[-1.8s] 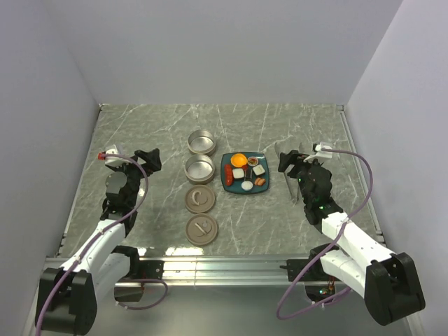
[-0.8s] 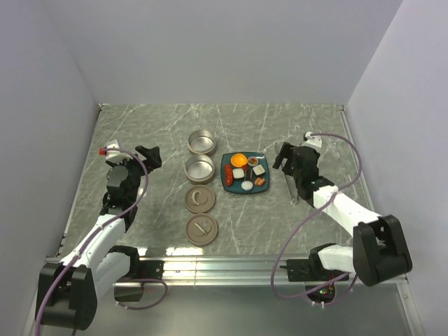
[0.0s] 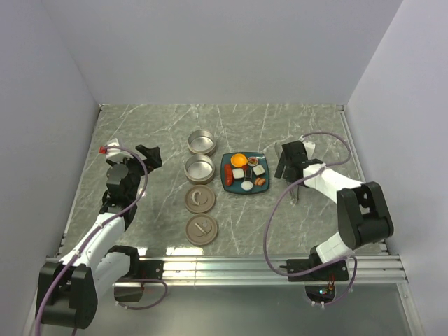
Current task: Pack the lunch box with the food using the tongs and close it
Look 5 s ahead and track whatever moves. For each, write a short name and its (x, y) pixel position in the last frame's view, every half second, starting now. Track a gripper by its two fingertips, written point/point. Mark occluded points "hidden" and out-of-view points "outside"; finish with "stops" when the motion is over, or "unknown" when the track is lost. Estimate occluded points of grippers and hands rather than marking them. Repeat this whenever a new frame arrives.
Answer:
metal tongs: (291, 171) (290, 171) (289, 170) (287, 169) (286, 167) (287, 164) (285, 161) (273, 168) (252, 183) (243, 187) (243, 186)
robot's right gripper: (283, 175)/(302, 182) (280, 180)/(298, 185) (278, 179)/(296, 183) (274, 177)/(292, 180) (276, 175)/(288, 178) (279, 176)/(288, 178) (281, 168)/(291, 171) (272, 177)/(282, 178) (252, 193)/(261, 191) (244, 198)/(253, 195) (245, 195)/(254, 192)

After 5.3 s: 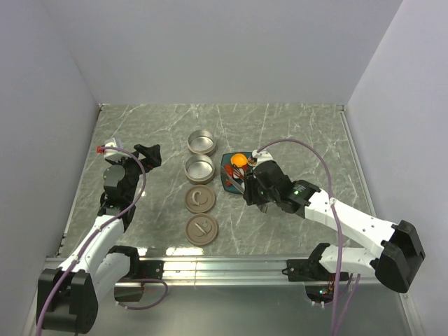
metal tongs: (244, 186) (237, 188) (242, 185) (252, 187) (257, 188) (256, 189) (245, 178) (234, 167) (221, 169) (210, 174) (229, 174)
sushi roll with green centre: (249, 174) hidden hidden (249, 174) (249, 173) (247, 170) (235, 160) (223, 149) (210, 154) (199, 163) (201, 166)
robot's right gripper: (244, 196)/(254, 193) (238, 197)/(248, 195) (241, 196)/(250, 194) (253, 195)/(263, 193) (258, 198)/(267, 198) (260, 204)/(265, 203) (261, 195)/(267, 195) (240, 179)/(245, 178) (215, 183)/(220, 181) (211, 185)/(221, 180) (222, 181)/(233, 178)

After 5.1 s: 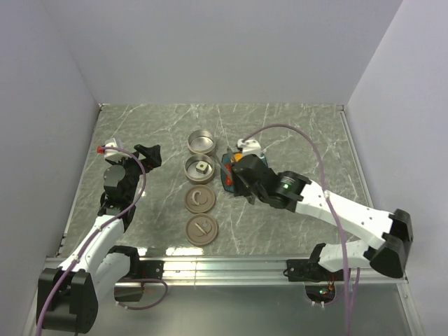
metal tongs: (234, 174) (251, 189) (250, 191) (249, 193) (249, 191) (249, 189) (250, 187) (251, 183) (239, 170) (219, 156) (216, 155)
white square sushi piece: hidden (238, 174) (238, 174) (238, 174) (238, 173) (239, 172) (240, 170) (241, 165) (227, 152) (206, 140) (201, 139)
robot's right gripper: (234, 184)/(245, 181) (250, 200)/(261, 198) (249, 203)/(261, 201) (247, 204)/(259, 202) (248, 201)/(260, 198) (247, 199)/(258, 197) (249, 198)/(258, 196) (251, 195)/(259, 194) (242, 181)/(250, 179) (215, 161)/(222, 158) (213, 159)/(222, 156)

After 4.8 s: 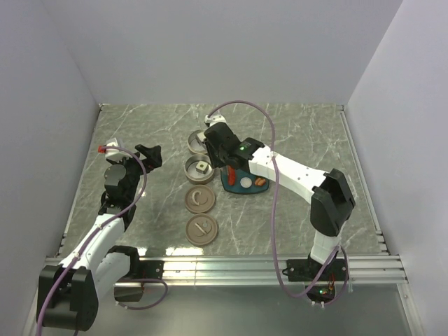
metal tongs: (212, 152) (221, 159) (230, 165) (238, 178) (241, 186) (240, 188) (233, 179) (225, 162) (218, 147) stops
red sausage: (231, 175) hidden hidden (231, 175) (231, 175) (231, 172) (223, 164) (216, 150) (209, 136) stops
robot's right gripper: (214, 160)/(221, 157) (209, 156)/(223, 152) (221, 165)/(235, 160) (239, 189)/(253, 186) (241, 195)/(251, 193) (241, 199)/(248, 197) (232, 185)/(239, 183) (214, 161)/(221, 159) (218, 153)/(224, 151) stops

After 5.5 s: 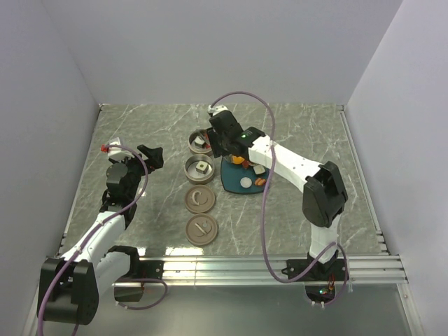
metal tongs: (216, 146) (224, 145) (242, 161) (246, 170) (250, 177) (254, 180) (234, 174) (210, 178) (205, 170) (212, 150) (214, 147)
small red food piece: (246, 164) (246, 164) hidden hidden hidden (245, 162) (220, 154) (195, 165) (193, 170) stops
robot's right gripper: (216, 150)/(226, 146) (221, 146)/(232, 142) (245, 173)/(258, 170) (245, 177)/(258, 175) (252, 189)/(262, 187) (255, 189)/(261, 188) (233, 182)/(238, 180) (211, 186)/(216, 184) (206, 181)/(218, 175) (213, 157)/(224, 152) (214, 157)/(225, 152)

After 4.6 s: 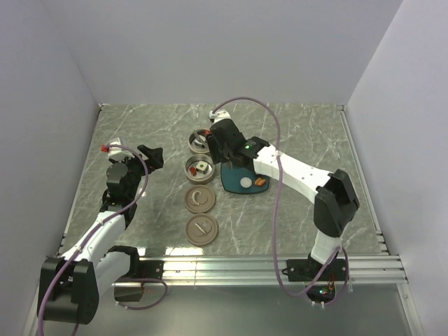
metal tongs: (214, 146) (214, 147) (214, 148) (213, 145) (212, 142) (210, 144) (209, 146) (208, 149) (213, 147) (231, 158) (248, 169)
robot's right gripper: (214, 155)/(226, 151) (214, 156)/(224, 152) (213, 155)/(224, 151) (213, 149)/(224, 145) (210, 151)/(220, 147) (210, 152)/(221, 148) (210, 153)/(221, 149) (210, 159)/(220, 154) (214, 154)/(225, 150) (231, 157)/(242, 154) (247, 176)/(259, 174)

